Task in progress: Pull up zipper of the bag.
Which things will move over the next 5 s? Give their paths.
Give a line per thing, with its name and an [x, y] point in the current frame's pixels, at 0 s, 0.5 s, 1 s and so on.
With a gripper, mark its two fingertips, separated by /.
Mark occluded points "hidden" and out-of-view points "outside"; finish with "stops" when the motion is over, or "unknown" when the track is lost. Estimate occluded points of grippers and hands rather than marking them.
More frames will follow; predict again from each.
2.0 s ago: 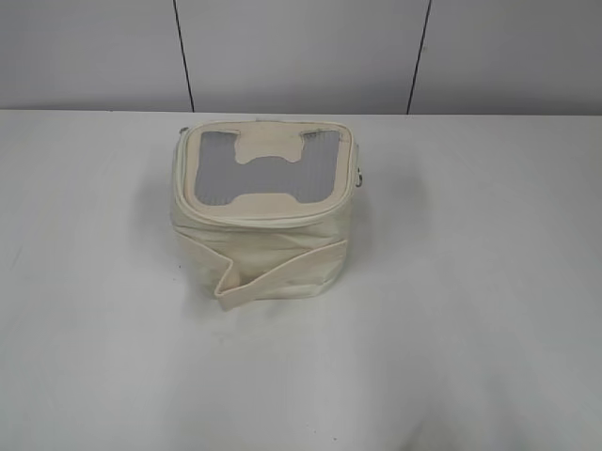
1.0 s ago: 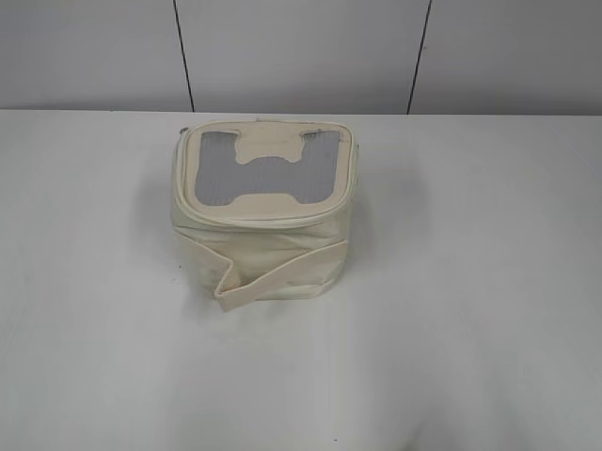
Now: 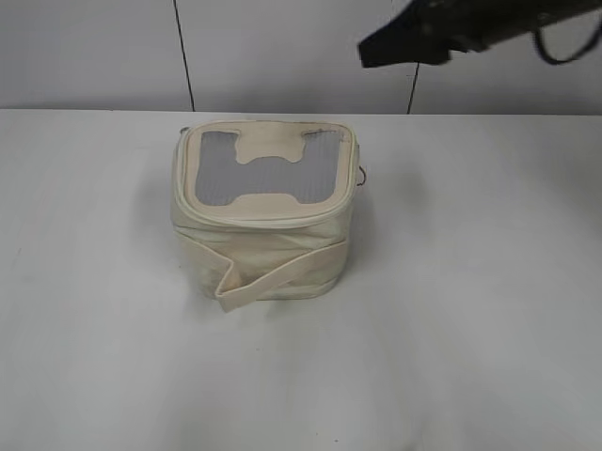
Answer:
metal ring zipper pull: [182, 137] [180, 139] [179, 141] [178, 143] [178, 143] [178, 143] [178, 143] [178, 143] [178, 143] [168, 157] [152, 181]
robot's left gripper: outside outside outside [68, 29]/[76, 28] [95, 93]/[107, 111] [154, 146]/[163, 169] [167, 138]/[177, 161] [182, 135]/[191, 157] [191, 157]/[191, 158] [166, 146]/[166, 146] [153, 183]/[153, 183]
robot's right gripper: [366, 54]/[389, 46] [231, 91]/[247, 86] [225, 136]/[228, 135] stops

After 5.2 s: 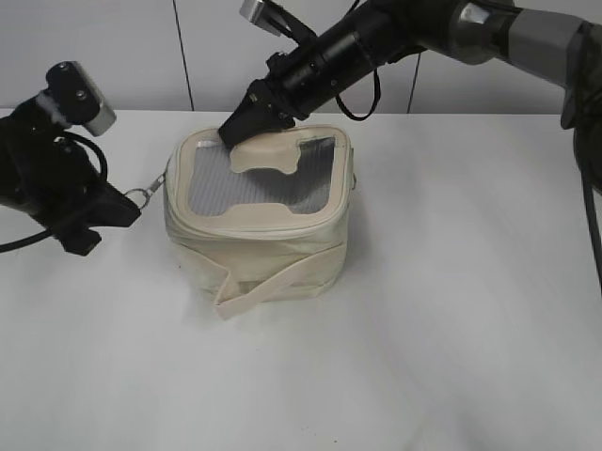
metal ring zipper pull: [145, 193] [228, 229] [289, 256] [282, 256] [285, 256] stops
robot's left gripper: [133, 219]/[133, 219] [214, 289]/[214, 289] [285, 284]/[292, 293] [182, 155]/[197, 165] [303, 86]/[312, 95] [306, 110]/[316, 119] [318, 131]/[326, 140] [319, 139]/[320, 141] stops
robot's right gripper: [226, 138]/[227, 137] [223, 137]/[225, 137] [228, 126]/[241, 127] [363, 72]/[380, 81] [400, 169]/[419, 165] [395, 174]/[414, 168] [395, 174]/[414, 167] [385, 187]/[403, 179] [343, 202]/[361, 189] [332, 195]/[349, 183] [337, 190]/[337, 189]

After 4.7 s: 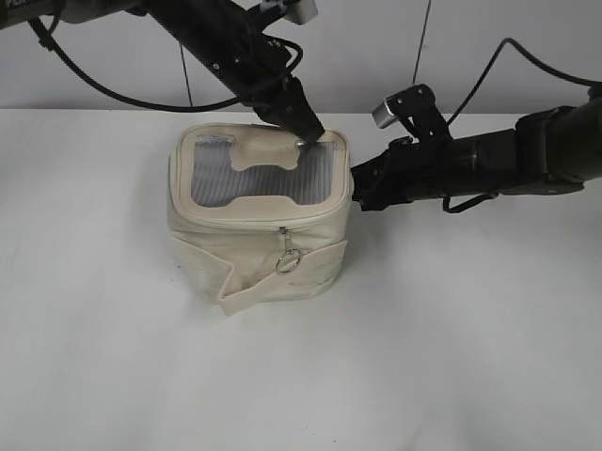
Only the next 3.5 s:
metal ring zipper pull: [288, 254] [289, 254] [292, 252] [276, 253] [271, 253] stops
metal ring zipper pull: hidden [360, 181] [319, 242] [288, 251] stops
robot's left gripper: [318, 139]/[319, 140] [317, 139]/[319, 141] [319, 138]/[321, 139] [319, 139]/[323, 140] [261, 42]/[275, 43] [25, 64]/[49, 69] outside outside
robot's right gripper: [330, 189]/[341, 181] [352, 199]/[352, 198] [348, 267]/[349, 267] [251, 293]/[258, 289] [386, 276]/[427, 274] [598, 362]/outside outside outside

